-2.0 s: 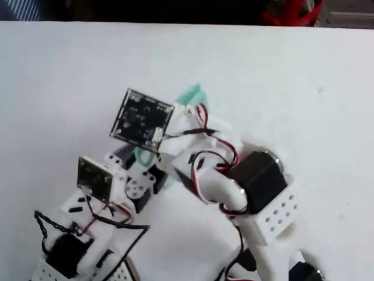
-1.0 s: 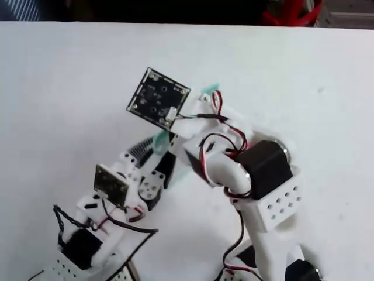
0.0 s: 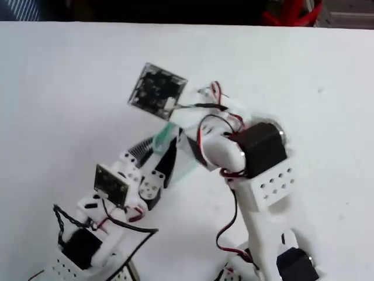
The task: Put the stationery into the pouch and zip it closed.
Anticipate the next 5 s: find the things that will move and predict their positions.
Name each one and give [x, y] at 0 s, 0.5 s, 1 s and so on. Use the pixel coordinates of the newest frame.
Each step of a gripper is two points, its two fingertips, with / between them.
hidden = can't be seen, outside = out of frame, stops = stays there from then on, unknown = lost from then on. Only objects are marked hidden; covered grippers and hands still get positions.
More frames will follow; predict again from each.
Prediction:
clear pouch with teal trim: [190, 139] [191, 139] [189, 139] [186, 139] [194, 133] [194, 135] [193, 140] [175, 148] [167, 151] [159, 155] [141, 154]
orange pen: hidden hidden hidden hidden [205, 148] [202, 149] [198, 153] hidden hidden hidden hidden
left gripper: [161, 135]/[176, 136] [161, 135]/[176, 137] [160, 136]/[176, 138] [155, 137]/[168, 137] [161, 136]/[176, 139] [160, 139]/[176, 141] [132, 131]/[164, 138] [136, 142]/[174, 153] [119, 127]/[143, 135] [102, 112]/[112, 117] [82, 108]/[90, 111]
right gripper: [173, 125]/[178, 117] [172, 125]/[176, 118] [166, 131]/[169, 126] [147, 152]/[150, 146] [181, 124]/[198, 100] [174, 135]/[178, 113] [171, 136]/[173, 130] [151, 143]/[154, 138] [150, 148]/[153, 142] [149, 152]/[152, 147] [148, 156]/[152, 149]

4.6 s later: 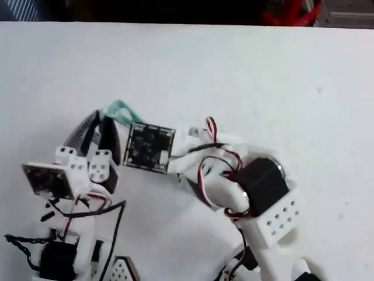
clear pouch with teal trim: [158, 156] [134, 154] [107, 150] [107, 138] [110, 135] [116, 132] [134, 127] [177, 118] [203, 125] [219, 129] [219, 129]
orange pen: hidden hidden [133, 167] [117, 155] [118, 156] [119, 157] [126, 151] [158, 131] [186, 130] [202, 130] [202, 130]
green and white glue stick: hidden hidden hidden [124, 167] [125, 166] [126, 165] [129, 158] [149, 138] [175, 136] [191, 134] [191, 134]
small white eraser: hidden hidden hidden [137, 163] [136, 165] [136, 167] [140, 164] [156, 152] [176, 149] [188, 148] [188, 148]
left gripper: [98, 109]/[106, 113] [74, 109]/[82, 112] [42, 113]/[50, 112] [41, 111]/[52, 109] [50, 110]/[60, 109] [57, 109]/[67, 108] [60, 111]/[77, 106] [71, 119]/[104, 109] [99, 119]/[122, 116] [105, 119]/[117, 120] [83, 125]/[89, 125]
right gripper: [149, 153]/[152, 148] [151, 159]/[155, 152] [166, 172]/[170, 162] [165, 157]/[171, 145] [114, 136]/[119, 121] [76, 117]/[79, 100] [100, 96]/[103, 91] [176, 71]/[180, 66] [239, 95]/[249, 88] [276, 111]/[289, 103] [265, 130]/[275, 125]

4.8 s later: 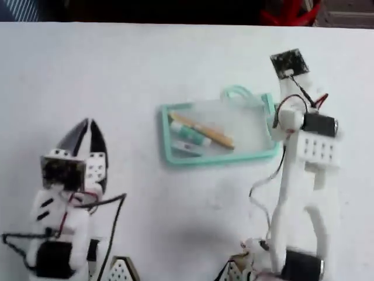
left gripper: [88, 118]/[93, 119] [77, 134]/[82, 135] [75, 138]/[79, 139] [88, 155]/[92, 156] [98, 167]/[103, 168] [101, 171]/[105, 172] stops
right gripper: [275, 111]/[287, 105] [251, 157]/[257, 156] [251, 168]/[257, 167] [242, 172]/[248, 169] [246, 176]/[253, 173] [264, 182]/[270, 182] [252, 183]/[259, 183] [240, 183]/[247, 181] stops

